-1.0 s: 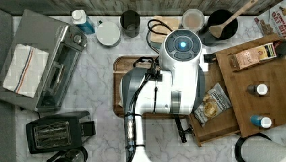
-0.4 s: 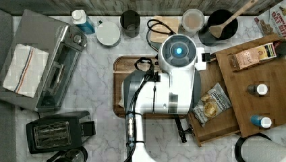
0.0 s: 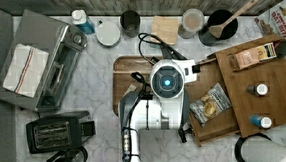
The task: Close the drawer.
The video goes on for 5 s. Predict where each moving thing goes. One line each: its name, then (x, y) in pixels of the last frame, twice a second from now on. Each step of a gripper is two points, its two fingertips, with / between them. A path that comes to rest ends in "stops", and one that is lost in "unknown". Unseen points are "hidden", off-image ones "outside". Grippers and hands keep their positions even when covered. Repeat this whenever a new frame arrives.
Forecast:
wooden drawer with black handle: (210, 100) (210, 100) (210, 100) (210, 100) (211, 100) (212, 99) (214, 99) (218, 97) (233, 92) (244, 88) (244, 88)
bag of potato chips: (210, 105) (210, 105) (210, 105) (210, 105) (211, 105) (212, 104) (213, 104) (217, 103) (225, 101) hidden hidden
robot gripper: (167, 85)/(164, 86) (151, 91)/(148, 92) (147, 96)/(145, 98) (151, 103)/(149, 106) (155, 108)/(153, 111) (162, 109)/(161, 112) (169, 109)/(168, 113) (178, 108)/(177, 112) (196, 102)/(195, 105) (214, 95)/(212, 99) (213, 94)/(212, 97)

